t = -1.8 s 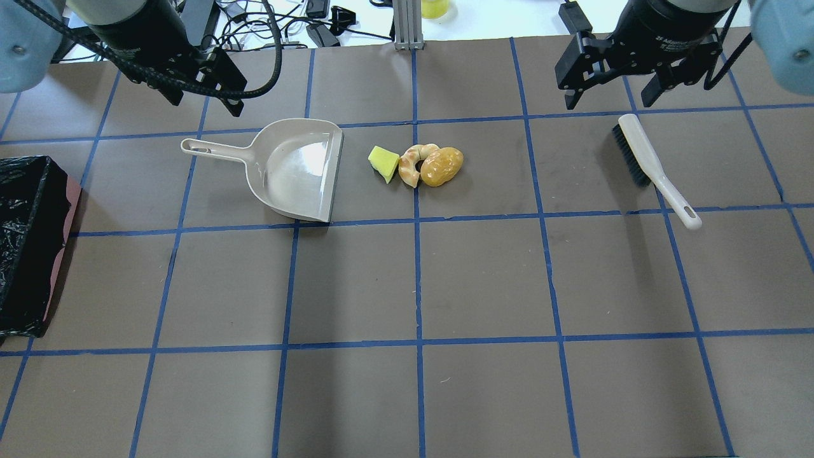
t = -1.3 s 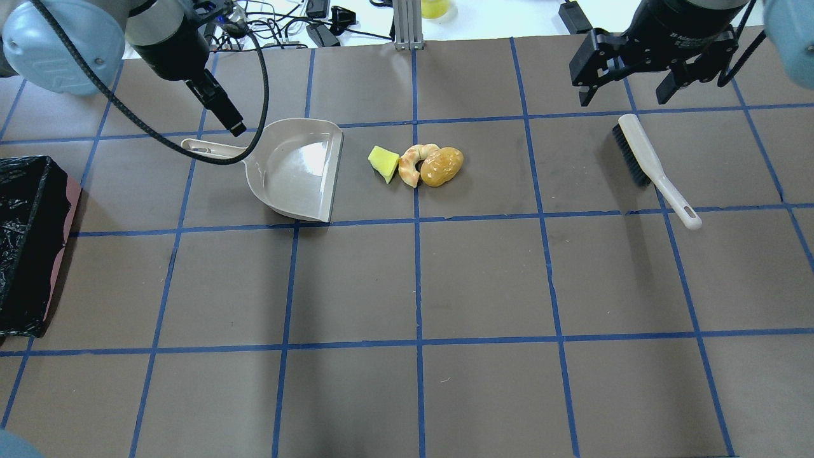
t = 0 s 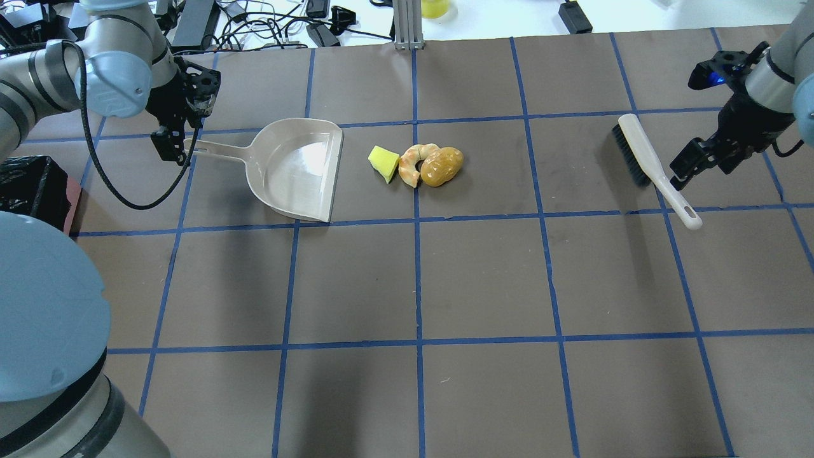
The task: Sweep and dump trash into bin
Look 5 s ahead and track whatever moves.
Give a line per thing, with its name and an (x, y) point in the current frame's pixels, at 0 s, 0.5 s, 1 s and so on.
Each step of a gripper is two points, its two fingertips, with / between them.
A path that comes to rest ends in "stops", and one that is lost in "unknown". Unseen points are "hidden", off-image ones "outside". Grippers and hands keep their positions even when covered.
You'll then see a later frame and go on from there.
white hand brush with black bristles: (651, 165) (651, 165) (651, 165) (652, 161) (652, 153) (611, 151) (547, 164) (470, 177) (434, 184) (407, 185) (374, 180)
yellow sponge wedge: (383, 163) (383, 163) (383, 163) (383, 163) (383, 163) (383, 163) (383, 163) (382, 163) (375, 163) (358, 162) (328, 155)
curved croissant: (415, 163) (415, 163) (415, 163) (415, 163) (415, 163) (415, 163) (415, 163) (413, 163) (401, 164) (388, 164) hidden
robot's left gripper: (199, 131)/(188, 166) (217, 131)/(206, 165) (219, 141)/(209, 174) (219, 146)/(212, 175) (218, 155)/(214, 169) stops
robot's right gripper: (677, 185)/(723, 170) (673, 202)/(713, 188) (666, 217)/(703, 206) (674, 220)/(690, 216) (676, 211)/(689, 209) (628, 204)/(643, 203) (544, 219)/(559, 220) (465, 237)/(480, 238) (443, 243)/(457, 243) (414, 244)/(428, 246) (380, 237)/(393, 239)

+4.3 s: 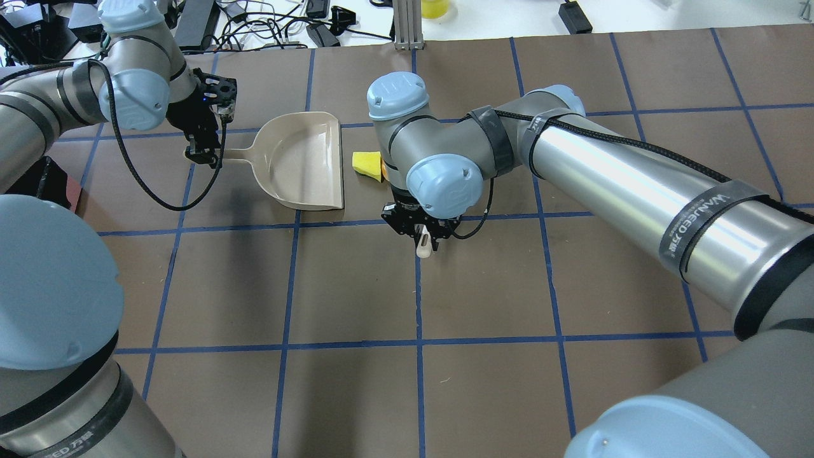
beige dustpan: (282, 159) (282, 159) (282, 159) (282, 159) (282, 159) (282, 159) (278, 154) (237, 144) (147, 158) (56, 182) (5, 224)
white hand brush with black bristles: (417, 187) (384, 182) (347, 178) (307, 175) (280, 176) (288, 168) (362, 122) (500, 93) (596, 125) (665, 150) (657, 159)
yellow sponge wedge: (368, 164) (338, 157) (299, 148) hidden hidden hidden (283, 140) (239, 132) (154, 144) (70, 165) (5, 202)
curved croissant: (388, 164) hidden hidden hidden hidden hidden hidden (276, 116) (194, 128) (112, 150) (37, 200)
golden-brown potato: hidden hidden hidden hidden hidden hidden (273, 161) (230, 154) (139, 168) (51, 187) hidden
robot's left gripper: (222, 157)/(220, 169) (222, 157)/(220, 168) (222, 157)/(220, 168) (222, 157)/(221, 169) (223, 157)/(222, 168) (223, 156)/(222, 168) (219, 152)/(218, 164) (180, 143)/(179, 156) (84, 153)/(79, 166) outside outside
robot's right gripper: (423, 245)/(437, 247) (394, 242)/(407, 244) (349, 233)/(362, 235) (308, 229)/(321, 231) (280, 232)/(294, 234) (292, 229)/(306, 230) (364, 188)/(380, 188) (512, 157)/(530, 157) (645, 189)/(662, 189) (682, 209)/(697, 208) (674, 216)/(689, 215)

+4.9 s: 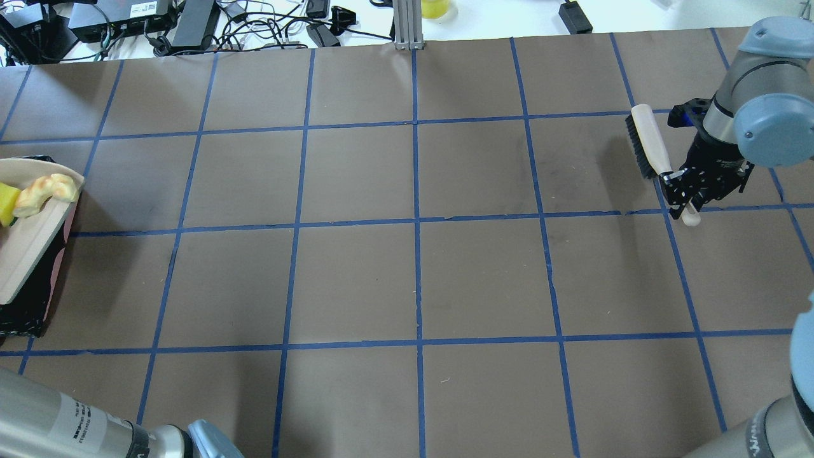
curved croissant: (45, 193) (6, 224) hidden hidden hidden hidden (3, 272) stops
robot's right gripper: (676, 215)/(690, 213) (673, 219)/(688, 218) (673, 220)/(688, 219) (671, 219)/(690, 218) (672, 210)/(701, 208) (708, 156)/(760, 154) (737, 108)/(812, 108) (649, 102)/(727, 105) (591, 109)/(669, 114) (578, 94)/(655, 101) (587, 92)/(663, 98)

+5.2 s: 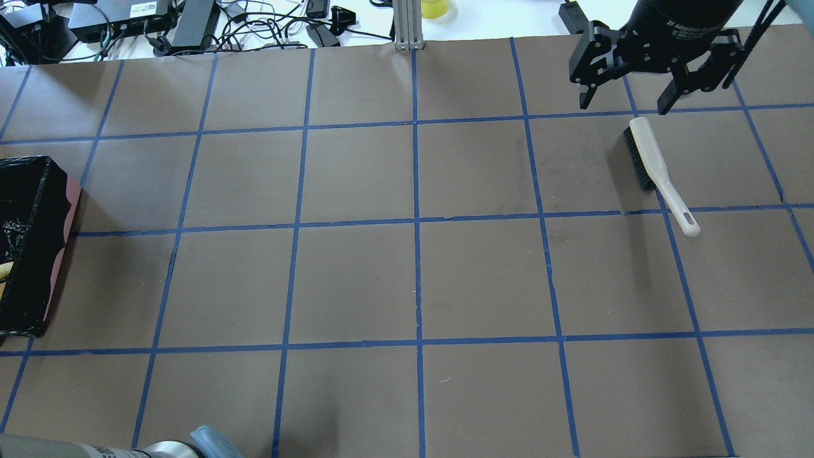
beige dustpan: hidden hidden hidden hidden hidden hidden hidden hidden hidden (34, 175) (120, 163)
robot's left gripper: outside outside outside outside outside outside outside outside outside outside (16, 109)/(8, 128)
robot's right gripper: (585, 102)/(658, 108) (583, 110)/(655, 116) (564, 109)/(636, 115) (562, 106)/(634, 110) (562, 112)/(634, 115) stops

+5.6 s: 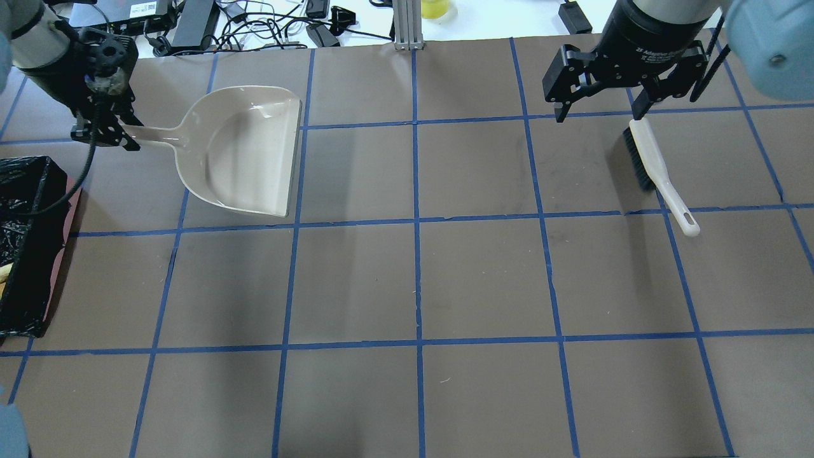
beige dustpan: (224, 148) (246, 153) (268, 159) (280, 163) (280, 166) stops
robot's left gripper: (143, 136)/(137, 151) (186, 146)/(183, 159) (213, 149)/(210, 162) (217, 151)/(214, 163) (218, 154)/(214, 166) (219, 156)/(216, 168) (222, 156)/(218, 169) (221, 139)/(213, 168) (220, 111)/(216, 142) (218, 90)/(226, 124) (178, 116)/(208, 147)

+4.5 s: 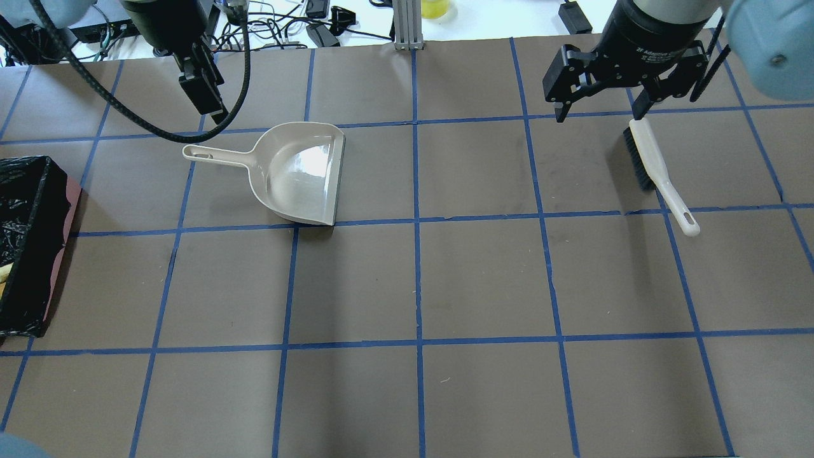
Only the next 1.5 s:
robot's left gripper: (219, 90)/(226, 124) (180, 115)/(209, 146) (149, 148)/(213, 161) (140, 148)/(212, 147)

